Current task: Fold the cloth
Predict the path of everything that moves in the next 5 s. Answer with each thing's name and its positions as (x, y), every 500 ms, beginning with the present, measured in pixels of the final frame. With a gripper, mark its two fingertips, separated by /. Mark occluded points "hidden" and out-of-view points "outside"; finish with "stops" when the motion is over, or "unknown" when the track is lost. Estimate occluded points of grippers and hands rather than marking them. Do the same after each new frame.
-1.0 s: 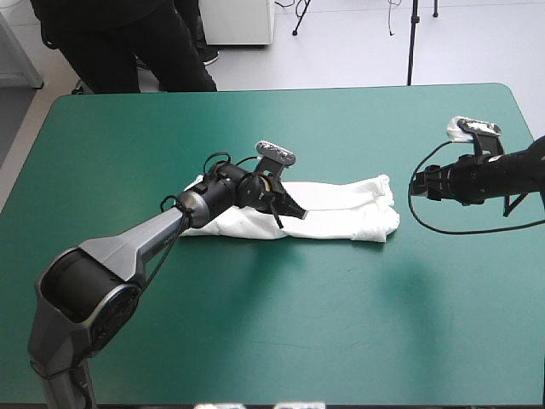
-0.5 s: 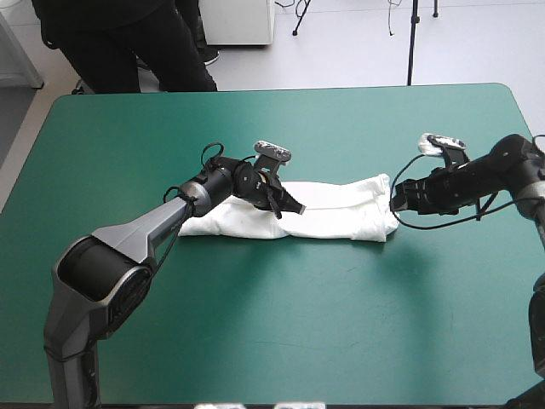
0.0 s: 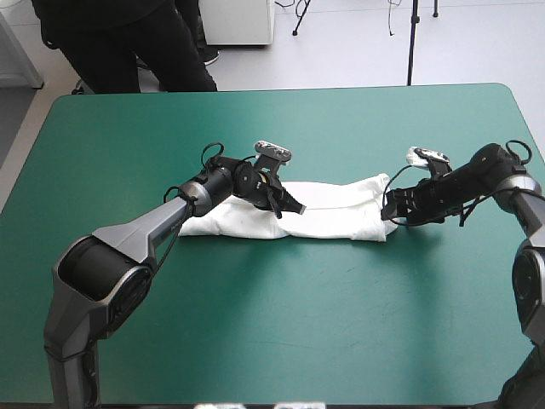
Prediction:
white cloth: (289, 210) (287, 210) (286, 201) (276, 197) (259, 198) (243, 205) (238, 214) (238, 214) (238, 214) (239, 213) (287, 217)
left gripper: (301, 212)/(304, 208) (301, 212)/(304, 208) (301, 213)/(303, 209) (271, 195)/(274, 189) (229, 183)/(233, 176) (197, 186)/(202, 178) (195, 188)/(199, 179) (176, 198)/(181, 187) (174, 191)/(179, 180) stops
right gripper: (382, 216)/(387, 198) (381, 214)/(376, 196) (373, 183)/(373, 175) (354, 168)/(353, 162) (306, 170)/(304, 164) (242, 184)/(240, 177) (209, 193)/(205, 187) (294, 180)/(290, 162) (288, 208)/(287, 188) (281, 213)/(282, 198) (335, 220)/(332, 212)

